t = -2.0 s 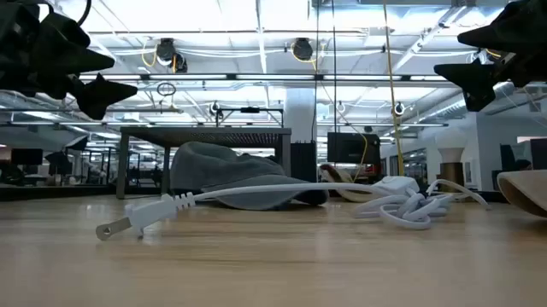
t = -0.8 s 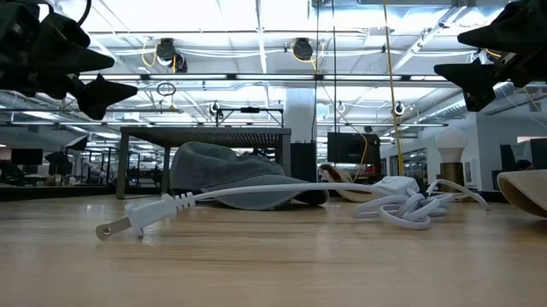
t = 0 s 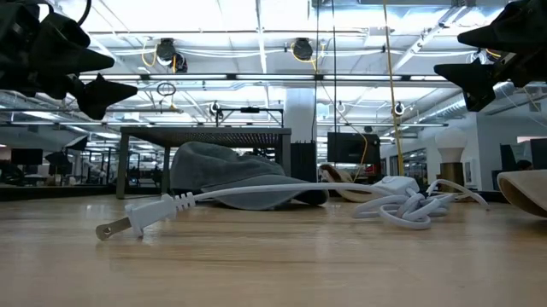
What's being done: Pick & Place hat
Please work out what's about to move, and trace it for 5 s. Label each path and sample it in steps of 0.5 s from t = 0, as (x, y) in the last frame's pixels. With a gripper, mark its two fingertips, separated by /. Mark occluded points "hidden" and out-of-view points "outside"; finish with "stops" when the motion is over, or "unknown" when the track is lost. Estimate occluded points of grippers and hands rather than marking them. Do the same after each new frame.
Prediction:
robot's right gripper: (450, 69)/(431, 92) (450, 69)/(431, 92) (450, 68)/(431, 92) (444, 35)/(427, 61) outside/(419, 25) outside outside outside outside outside outside

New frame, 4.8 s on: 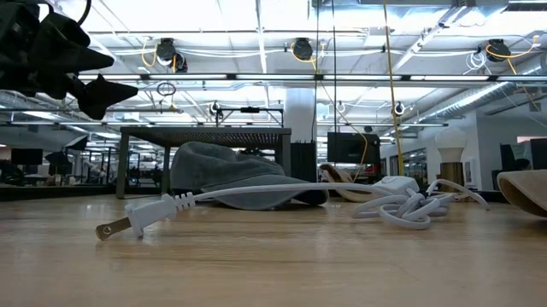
tan baseball cap: (532, 191) (532, 191) (532, 191) (532, 191) (532, 191) (532, 191) (532, 191) (532, 191) (532, 191) (533, 157) (535, 124)
robot's right gripper: outside outside outside (502, 49)/(439, 72) (519, 97)/(455, 121) (487, 112)/(433, 141) (471, 141)/(424, 174) (535, 149)/(477, 188) outside/(505, 199) (534, 182)/(506, 197) (544, 161)/(542, 163)

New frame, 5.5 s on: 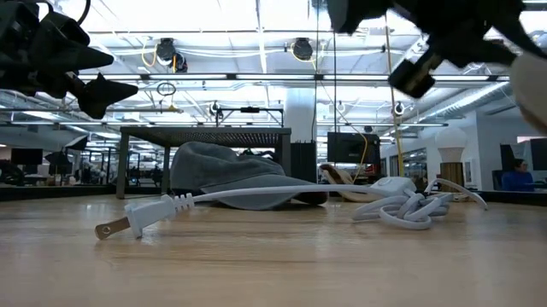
tan baseball cap: (537, 90) (534, 24) (503, 36) (437, 52) (361, 45) (285, 38) (257, 32) (261, 25) (267, 21) (278, 22) (283, 20)
robot's left gripper: (137, 89)/(112, 64) (137, 89)/(113, 64) (137, 89)/(112, 64) (137, 89)/(113, 64) (137, 90)/(112, 64) (137, 88)/(113, 64) (137, 96)/(118, 59) (135, 27)/outside outside outside (234, 15)/outside
robot's right gripper: (528, 67)/(528, 67) outside outside outside outside outside outside outside outside outside outside

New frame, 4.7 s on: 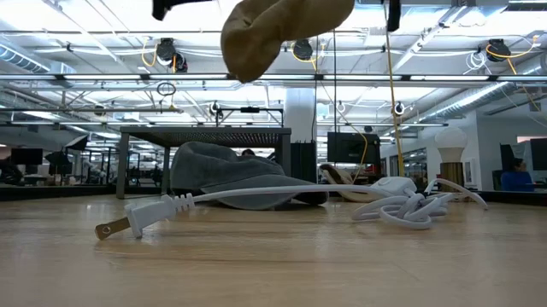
tan baseball cap: (282, 23) (284, 19) (295, 14) (294, 10) (294, 7) (293, 3) (297, 3) (262, 27) (229, 47) (240, 86) (244, 94)
robot's left gripper: outside (234, 23)/outside (226, 15)/outside (253, 17)/outside outside outside outside outside (239, 8)/(239, 6) (246, 49)/(246, 48) (246, 70)/(246, 68)

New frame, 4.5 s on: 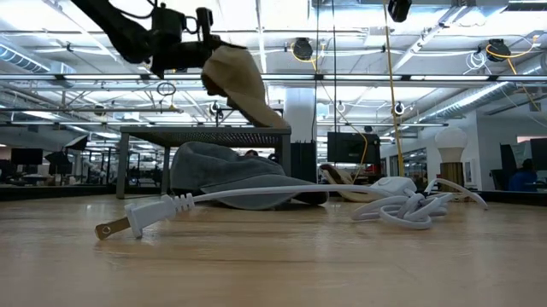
tan baseball cap: (240, 86) (244, 94) (248, 103) (251, 111) (249, 112) stops
robot's left gripper: (246, 49)/(246, 48) (246, 70)/(246, 68) (241, 87)/(241, 86) (232, 85)/(232, 84) (228, 97)/(230, 83) (215, 110)/(222, 89) (205, 77)/(209, 51) (189, 14)/outside outside outside outside
robot's right gripper: outside outside outside outside outside outside outside outside/(352, 12) (388, 69)/(368, 69) (403, 130)/(376, 119) (406, 181)/(381, 164)

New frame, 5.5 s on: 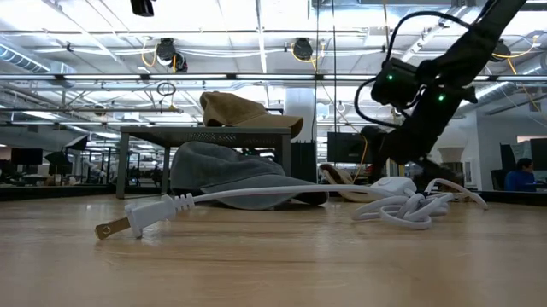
tan baseball cap: (356, 184) (355, 187) (371, 165) (377, 115) (364, 57) hidden hidden hidden hidden hidden hidden
robot's right gripper: (393, 200)/(369, 182) (375, 189)/(369, 184) (367, 153)/(367, 152) (374, 88)/(374, 88) outside outside outside outside outside outside outside

